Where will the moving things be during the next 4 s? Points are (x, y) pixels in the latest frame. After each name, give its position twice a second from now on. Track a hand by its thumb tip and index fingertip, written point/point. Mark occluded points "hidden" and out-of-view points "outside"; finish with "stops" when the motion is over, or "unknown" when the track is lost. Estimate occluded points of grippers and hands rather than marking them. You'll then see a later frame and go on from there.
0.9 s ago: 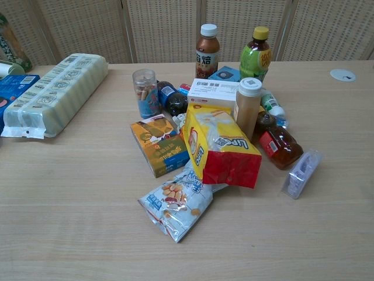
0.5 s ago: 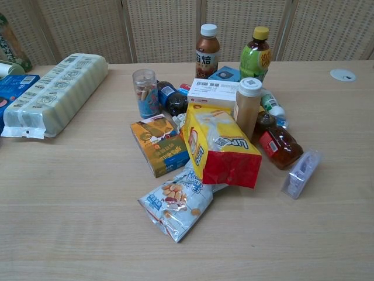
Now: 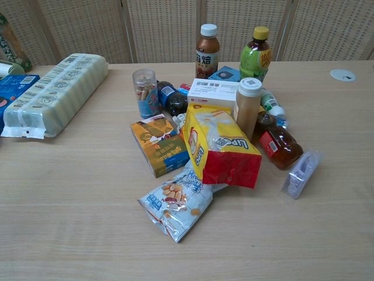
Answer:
tan drink bottle with white cap: (247, 110) (247, 110) (247, 110) (247, 110) (247, 110) (246, 110) (248, 110) (258, 107) (279, 67)
yellow and red Lipo bag: (221, 146) (221, 146) (221, 146) (221, 146) (221, 146) (221, 146) (221, 146) (222, 146) (236, 150)
white carton with barcode: (213, 97) (213, 97) (213, 97) (213, 97) (213, 97) (210, 97) (206, 97) stops
small cola bottle: (171, 98) (171, 98) (171, 98) (171, 98) (171, 98) (168, 99) (165, 100) stops
amber honey bottle: (276, 140) (276, 140) (276, 140) (276, 140) (276, 140) (277, 142) (277, 148) (279, 151) (281, 152)
clear plastic case with purple contents: (302, 174) (302, 174) (302, 174) (302, 174) (302, 174) (303, 173) (305, 175) (309, 177) (311, 179)
five-fingered robot hand: outside (371, 114)/(364, 53) (293, 102)/(291, 52) (263, 114)/(262, 74) (250, 122)/(252, 83) (238, 120)/(241, 83) (233, 112)/(240, 86) (243, 102)/(251, 85) (269, 57)/(277, 37)

